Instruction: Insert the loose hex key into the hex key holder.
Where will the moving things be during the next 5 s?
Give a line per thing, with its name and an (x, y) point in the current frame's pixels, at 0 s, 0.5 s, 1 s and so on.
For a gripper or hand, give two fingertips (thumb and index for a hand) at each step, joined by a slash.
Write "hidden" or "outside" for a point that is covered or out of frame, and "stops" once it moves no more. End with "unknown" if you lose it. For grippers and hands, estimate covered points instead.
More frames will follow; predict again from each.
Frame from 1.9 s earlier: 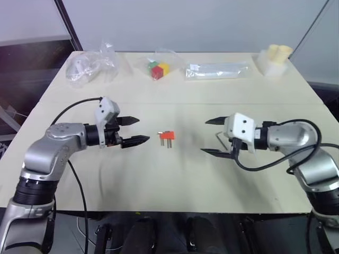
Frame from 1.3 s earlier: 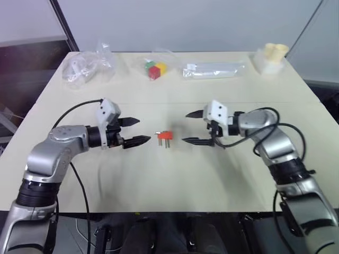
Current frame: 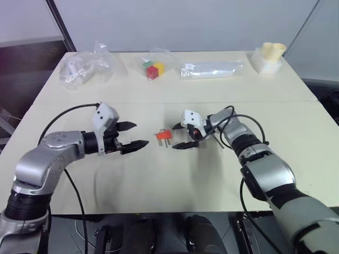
orange hex key holder: (164, 135) (163, 135) (158, 137) (156, 139) (155, 138) (154, 132) (153, 126) (154, 123) (156, 120) (158, 118) (158, 117)
left gripper: (137, 125)/(149, 142) (135, 123)/(148, 140) (132, 126)/(146, 142) (131, 124)/(144, 141) (132, 125)/(146, 142) (139, 121)/(151, 137) (149, 113)/(157, 129) (153, 109)/(159, 126) (151, 108)/(158, 125) (152, 110)/(157, 121) (153, 111)/(156, 120)
right gripper: (172, 129)/(172, 147) (171, 124)/(169, 142) (165, 125)/(163, 143) (159, 133)/(158, 145) (160, 132)/(159, 141) (158, 127)/(158, 136) (157, 121)/(158, 131) (159, 117)/(160, 128) (162, 113)/(162, 124) (164, 111)/(164, 123) (164, 110)/(165, 122)

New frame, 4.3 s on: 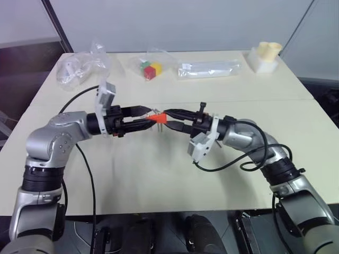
right gripper: (163, 111)/(164, 123) (164, 110)/(165, 123) (164, 109)/(165, 121) (164, 108)/(165, 121) (163, 108)/(164, 120) (163, 107)/(163, 120) (165, 107)/(166, 119) (166, 107)/(166, 119) (166, 106)/(166, 119) (166, 106)/(166, 119) (171, 105)/(170, 118)

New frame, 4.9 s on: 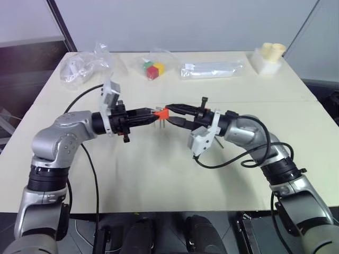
orange hex key holder: (160, 114) (161, 115) (162, 118) (163, 125) (163, 126) (165, 125) (167, 123) (169, 120) (170, 119) (170, 118) (170, 116)
metal L-shaped hex key: (217, 140) (217, 140) (217, 140) (217, 140) (217, 140) (212, 119) (206, 98) (198, 80) (186, 82) (175, 85) (169, 86)
left gripper: (157, 111)/(159, 117) (157, 113)/(160, 118) (158, 116)/(161, 121) (160, 122)/(163, 128) (160, 124)/(163, 129) (162, 122)/(165, 127) (164, 121)/(167, 126) (166, 118)/(169, 123) (167, 117)/(170, 122) (168, 116)/(171, 121) (168, 114)/(171, 118)
right gripper: (166, 106)/(166, 119) (193, 101)/(186, 118) (217, 102)/(203, 121) (222, 119)/(212, 135) (217, 125)/(209, 141) (211, 107)/(205, 119) (204, 90)/(201, 96) (195, 73)/(193, 75) (184, 76)/(182, 78) (173, 78)/(171, 81) (167, 79)/(165, 82)

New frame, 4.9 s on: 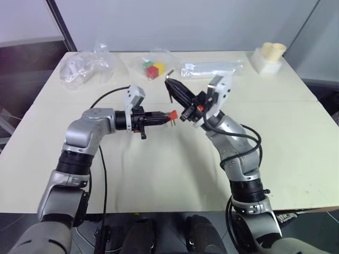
orange hex key holder: (171, 116) (170, 113) (171, 111) (171, 110) (170, 110) (169, 109) (168, 108) (168, 108) (168, 108) (166, 108) (158, 118)
metal L-shaped hex key: (169, 85) (170, 88) (170, 89) (171, 89) (171, 87) (171, 87) (170, 89) (170, 90) (170, 98) (170, 106) (162, 116)
left gripper: (168, 115)/(171, 119) (168, 111)/(171, 115) (168, 109)/(171, 113) (169, 108)/(171, 112) (168, 108)/(170, 112) (167, 108)/(169, 112) (166, 107)/(169, 111) (166, 105)/(168, 110) (165, 105)/(168, 110) (163, 106)/(166, 110) (155, 117)/(158, 120)
right gripper: (167, 79)/(165, 81) (167, 81)/(165, 84) (168, 83)/(166, 85) (169, 82)/(167, 85) (169, 82)/(167, 84) (169, 81)/(167, 84) (168, 83)/(166, 85) (168, 85)/(166, 89) (171, 93)/(165, 103) (183, 100)/(167, 122) (201, 103)/(187, 129)
human hand: outside (329, 88)/(329, 94) outside outside (331, 97)/(333, 104) outside outside outside outside outside outside

